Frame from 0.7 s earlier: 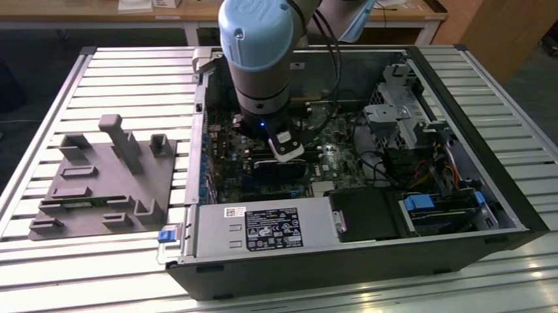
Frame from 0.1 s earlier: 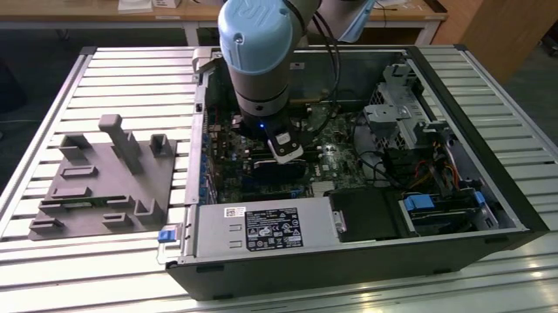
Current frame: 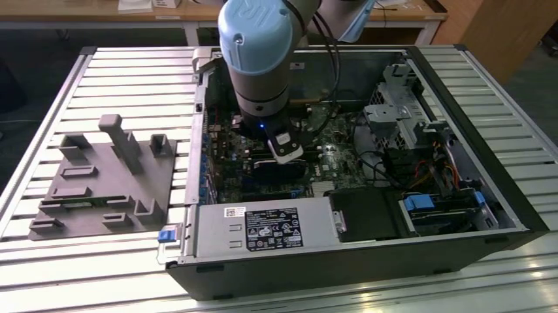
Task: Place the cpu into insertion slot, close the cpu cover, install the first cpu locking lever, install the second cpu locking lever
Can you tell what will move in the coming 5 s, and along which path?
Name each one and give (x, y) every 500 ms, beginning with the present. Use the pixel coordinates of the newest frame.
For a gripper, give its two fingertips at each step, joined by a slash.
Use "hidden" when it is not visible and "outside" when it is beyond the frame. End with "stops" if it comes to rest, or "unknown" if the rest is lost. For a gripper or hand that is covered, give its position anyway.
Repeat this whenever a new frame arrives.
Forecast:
gripper: (270, 149)/(270, 149) (270, 150)/(270, 150) (270, 150)/(269, 150) (270, 150)/(269, 150) (270, 149)/(269, 149) (270, 146)/(269, 146) (270, 142)/(270, 142) (270, 143)/(270, 143) (272, 147)/(272, 147) (278, 148)/(277, 148) (284, 148)/(284, 148)

